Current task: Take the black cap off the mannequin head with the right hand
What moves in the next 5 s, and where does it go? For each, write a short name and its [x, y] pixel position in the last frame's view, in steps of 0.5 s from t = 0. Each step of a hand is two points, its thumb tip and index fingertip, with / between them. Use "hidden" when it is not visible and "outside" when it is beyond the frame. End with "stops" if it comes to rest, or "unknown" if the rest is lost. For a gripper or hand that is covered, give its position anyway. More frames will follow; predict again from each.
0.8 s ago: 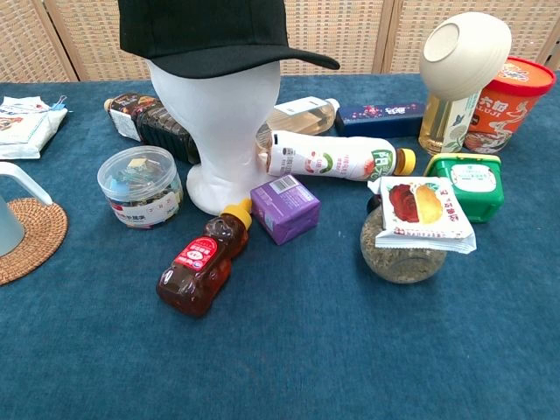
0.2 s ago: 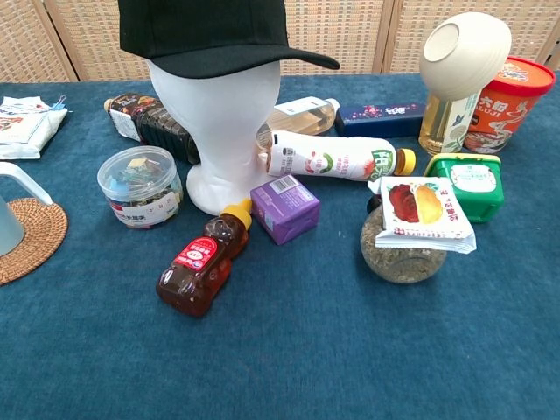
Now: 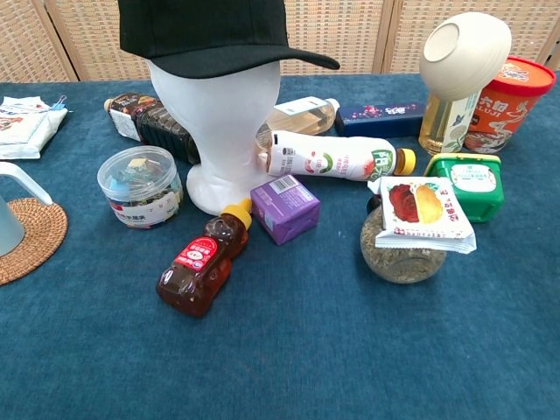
black baseball cap: [213, 28] [213, 28] [213, 28] [213, 28] [213, 28] [214, 24] [223, 13] [256, 3] [327, 2] [393, 7] [390, 13]
right robot hand: outside [464, 109]/[494, 0] [364, 127]/[351, 0] [302, 114]/[275, 0] [269, 94]/[237, 14] [247, 73]/[221, 31] [243, 39]/[228, 24] [254, 13]/[236, 0] outside outside [412, 35]/[396, 12]

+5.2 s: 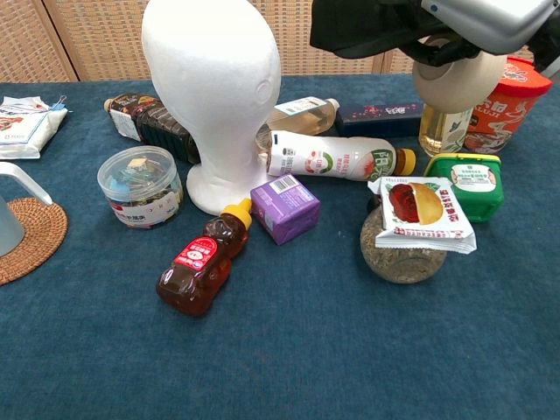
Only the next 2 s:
black baseball cap: [383, 14] [321, 56] [351, 79] [374, 107] [374, 107]
beige bowl: [459, 69] [337, 104] [332, 114] [326, 115] [326, 115]
yellow tea bottle with leaf label: [447, 112] [396, 129] [393, 133] stops
pale drink bottle with white cap: [291, 122] [285, 121] [280, 117] stops
right robot hand: [402, 44]/[385, 19] [420, 89]/[385, 0] [462, 53]/[455, 0] outside outside

